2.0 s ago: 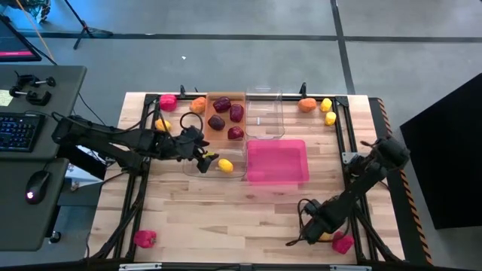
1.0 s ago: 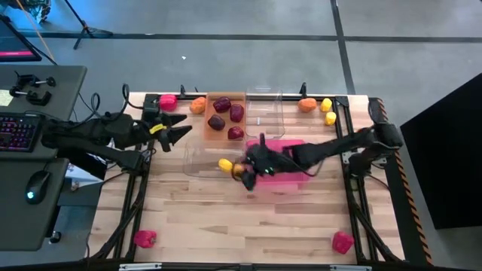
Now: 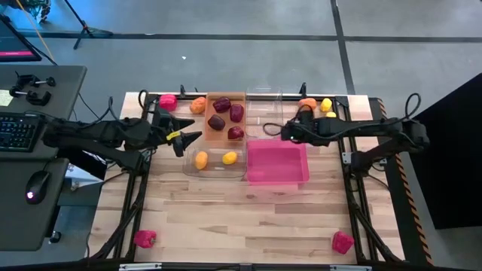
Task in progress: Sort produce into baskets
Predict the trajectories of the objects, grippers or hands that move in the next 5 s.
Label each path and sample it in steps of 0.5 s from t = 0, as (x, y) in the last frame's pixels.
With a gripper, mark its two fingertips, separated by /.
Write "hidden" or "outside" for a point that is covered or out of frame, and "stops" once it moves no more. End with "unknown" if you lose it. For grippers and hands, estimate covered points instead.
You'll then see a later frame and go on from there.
bumpy yellow lemon: (330, 118) hidden hidden hidden hidden hidden (247, 131) (233, 140) (225, 160) (220, 167) (219, 165)
robot's left gripper: (195, 121)/(202, 132) (201, 103)/(210, 108) (204, 95)/(213, 99) (204, 94)/(213, 100) (204, 94)/(213, 100) (196, 79)/(205, 84) (197, 79)/(206, 83) (197, 79)/(206, 84) stops
robot's right gripper: (290, 129)/(303, 129) (319, 117)/(332, 121) (325, 115)/(337, 119) (323, 121)/(335, 123) (325, 124)/(330, 125) (292, 110)/(297, 110) (239, 146)/(241, 143) (227, 149)/(231, 144) (227, 155)/(231, 148) (244, 117)/(253, 107) (302, 112)/(319, 114)

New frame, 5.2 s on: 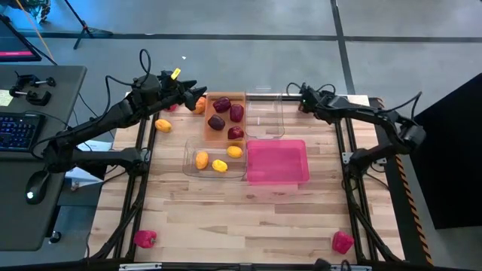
yellow lemon: hidden hidden hidden hidden (327, 103) hidden (260, 111) (233, 153) (235, 166) (234, 169) (233, 171)
orange fruit: (307, 105) (306, 105) (306, 105) (304, 105) (293, 121) (297, 120) (297, 121) (297, 120) (297, 120) hidden hidden
robot's left gripper: (197, 82)/(206, 88) (197, 82)/(206, 88) (197, 82)/(206, 88) (197, 82)/(206, 88) (198, 83)/(207, 89) (197, 82)/(206, 89) (196, 81)/(206, 87) (203, 90)/(209, 94) (186, 110)/(188, 118) (200, 149)/(200, 161) (189, 192)/(190, 206)
robot's right gripper: (310, 108)/(325, 114) (321, 105)/(335, 113) (322, 99)/(333, 109) (317, 102)/(329, 110) (319, 108)/(327, 111) (314, 101)/(318, 102) (248, 118)/(250, 115) (233, 157)/(235, 151) (226, 146)/(231, 133) (224, 132)/(230, 119) (250, 150)/(255, 134)

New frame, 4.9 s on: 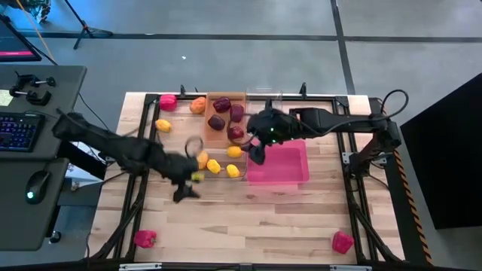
red bell pepper: (145, 239) (145, 239) (145, 239) hidden hidden (232, 165) (263, 158) (264, 154) (265, 151) (269, 172) (269, 172)
robot's left gripper: (200, 184)/(200, 197) (161, 219)/(161, 237) (146, 229)/(140, 248) (148, 227)/(142, 244) (167, 206)/(167, 219) (241, 158)/(243, 171) (267, 153)/(271, 167) (267, 147)/(271, 159) (267, 140)/(273, 154) (264, 135)/(271, 153) (238, 130)/(245, 148)
robot's right gripper: (242, 147)/(248, 132) (256, 153)/(260, 137) (257, 159)/(261, 144) (254, 158)/(259, 143) (259, 155)/(264, 140) (279, 146)/(287, 131) (288, 141)/(299, 128) (293, 139)/(304, 126) (293, 139)/(304, 126) (293, 141)/(304, 128) (293, 184)/(302, 173)

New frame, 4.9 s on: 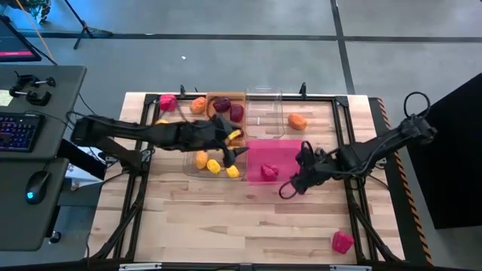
robot's left gripper: (242, 129)/(249, 148) (235, 140)/(239, 157) (235, 147)/(239, 163) (236, 147)/(240, 162) (236, 147)/(240, 162) (236, 145)/(240, 160) (233, 142)/(237, 156) (233, 137)/(238, 151) (233, 145)/(237, 157) stops
robot's right gripper: (291, 177)/(300, 165) (313, 214)/(324, 205) (335, 238)/(349, 229) (341, 252)/(354, 241) (344, 255)/(356, 243) (330, 245)/(343, 234) (330, 241)/(343, 232) (329, 241)/(335, 226) (335, 232)/(331, 215) (336, 239)/(328, 222) (331, 237)/(324, 221)

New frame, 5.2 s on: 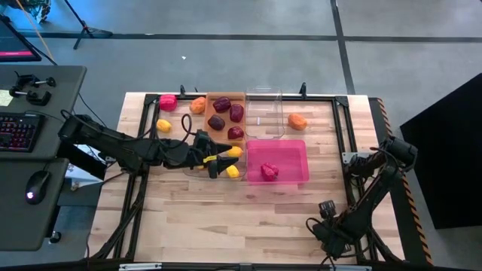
red bell pepper: hidden hidden (277, 164) (267, 153) (273, 154) (273, 158) stops
robot's left gripper: (232, 148)/(238, 159) (229, 117)/(230, 128) (222, 96)/(224, 106) (208, 75)/(206, 86) (210, 80)/(209, 89) (191, 83)/(203, 87) (169, 111)/(183, 118) (163, 119)/(174, 130) (161, 120)/(166, 134) (162, 122)/(166, 136) (162, 118)/(167, 125)
robot's right gripper: (331, 236)/(325, 220) (312, 214)/(310, 204) (263, 155)/(267, 145) (257, 154)/(264, 147) (259, 152)/(268, 144) (260, 142)/(272, 130) (261, 134)/(273, 121) (254, 141)/(264, 128) (247, 145)/(258, 132) (245, 144)/(255, 132) (254, 135)/(264, 121)

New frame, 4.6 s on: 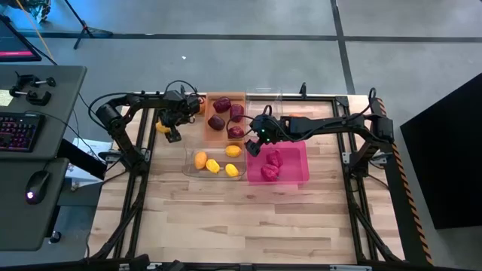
orange fruit: (297, 120) hidden hidden hidden hidden (297, 120) (297, 120) (297, 120) (287, 116) (271, 108) (269, 113)
golden yellow potato: (163, 126) hidden (202, 131) (218, 137) (218, 144) (217, 152) stops
robot's left gripper: (162, 122)/(166, 135) (166, 119)/(173, 126) (200, 134)/(206, 141) (218, 136)/(222, 145) (216, 137)/(223, 150) (213, 121)/(221, 133) (220, 111)/(224, 121) (217, 105)/(221, 114) (211, 92)/(216, 101) (200, 77)/(206, 85) (201, 78)/(206, 86)
robot's right gripper: (245, 144)/(255, 132) (256, 132)/(266, 118) (258, 130)/(269, 115) (267, 128)/(278, 113) (275, 129)/(286, 115) (291, 123)/(305, 116) (292, 115)/(306, 108) (290, 127)/(302, 119) (298, 113)/(305, 108) (268, 114)/(275, 108) (267, 113)/(276, 108)

